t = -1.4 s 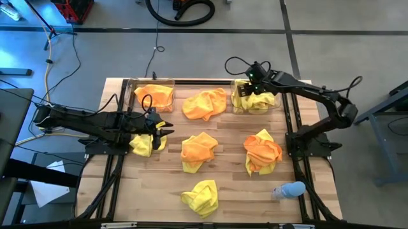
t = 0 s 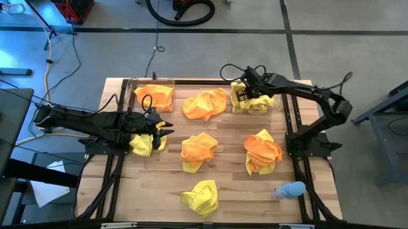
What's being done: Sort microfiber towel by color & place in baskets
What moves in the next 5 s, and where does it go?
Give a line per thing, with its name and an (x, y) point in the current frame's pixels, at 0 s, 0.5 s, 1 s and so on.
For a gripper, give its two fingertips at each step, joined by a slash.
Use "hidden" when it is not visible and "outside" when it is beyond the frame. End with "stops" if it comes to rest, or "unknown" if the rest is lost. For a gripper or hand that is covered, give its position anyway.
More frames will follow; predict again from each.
robot's left gripper: (173, 126)/(174, 130) (173, 126)/(174, 130) (173, 126)/(174, 130) (173, 126)/(174, 130) (173, 125)/(174, 130) (173, 125)/(174, 130) (173, 125)/(174, 130) (174, 126)/(175, 130) (185, 112)/(188, 116) (206, 100)/(208, 105) (207, 108)/(209, 111)
robot's right gripper: (248, 94)/(249, 93) (247, 92)/(248, 92) (237, 100)/(244, 98) (242, 91)/(251, 89) (237, 89)/(242, 88) (237, 95)/(242, 94) (242, 90)/(248, 89) (234, 126)/(237, 122) (235, 135)/(239, 130) (238, 137)/(241, 133) (237, 138)/(240, 133)

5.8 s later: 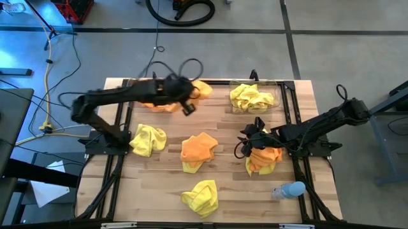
orange towel: (190, 94) (154, 94) (148, 94) (153, 94) stops
robot's left gripper: (189, 92)/(189, 92) (152, 84)/(152, 84) (148, 88)/(148, 88) (153, 88)/(153, 88) (151, 92)/(152, 92) (148, 87)/(152, 89) (152, 98)/(156, 99) (151, 99)/(156, 99) (152, 94)/(157, 95) (169, 111)/(173, 114) (187, 131)/(190, 136)

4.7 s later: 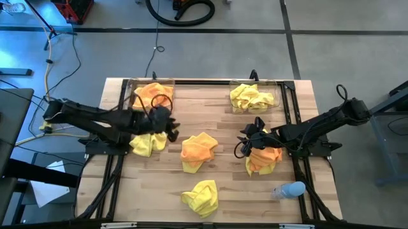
orange towel: (198, 148) (198, 148) (192, 142) (186, 136) (169, 116) (149, 85) (154, 91) (154, 93) stops
robot's left gripper: (176, 119)/(179, 123) (193, 140)/(196, 145) (188, 149)/(191, 153) (185, 138)/(185, 138) (158, 97)/(158, 97) (135, 67)/(135, 67) (142, 80)/(142, 80) (154, 97)/(154, 97) (159, 102)/(159, 102) (157, 99)/(161, 99) (153, 98)/(157, 98)

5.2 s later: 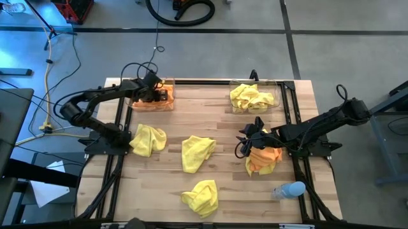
robot's left gripper: (154, 99)/(158, 99) (152, 97)/(156, 97) (149, 91)/(153, 91) (153, 98)/(157, 98) (149, 90)/(152, 90) (151, 87)/(155, 87) (155, 96)/(159, 96) (153, 91)/(157, 91) (163, 107)/(166, 109) (171, 132)/(172, 136) (171, 137)/(171, 141)
robot's right gripper: (236, 137)/(239, 132) (236, 137)/(239, 132) (236, 136)/(239, 131) (236, 136)/(239, 131) (236, 136)/(239, 131) (236, 136)/(239, 131) (236, 135)/(239, 130) (236, 135)/(239, 130) (236, 135)/(239, 130) (227, 135)/(229, 129) (207, 142)/(208, 132)

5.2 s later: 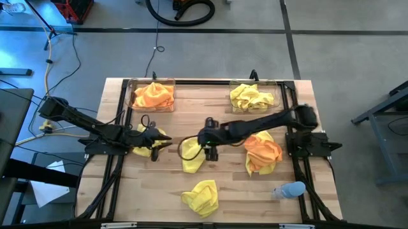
yellow towel: (196, 153) (196, 151) (205, 140) (230, 110) (250, 92) (250, 96) stops
robot's right gripper: (203, 148)/(204, 137) (200, 156)/(200, 148) (209, 142)/(209, 141) (241, 108)/(242, 108) (262, 94)/(262, 94) (264, 100)/(265, 100) (263, 97)/(269, 94) (268, 97)/(269, 97) (265, 100)/(265, 100) (266, 102)/(266, 102) (255, 89)/(255, 89)

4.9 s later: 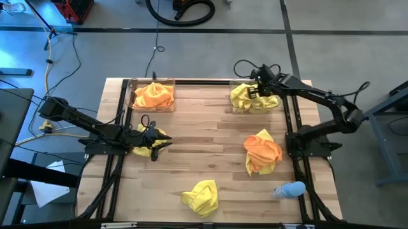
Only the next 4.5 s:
robot's right gripper: (260, 90)/(260, 90) (249, 98)/(249, 98) (251, 91)/(251, 91) (250, 103)/(250, 103) (248, 124)/(248, 124) (240, 135)/(240, 135) (240, 141)/(240, 141) (255, 147)/(260, 143) (259, 157)/(264, 151) (261, 150)/(262, 150)

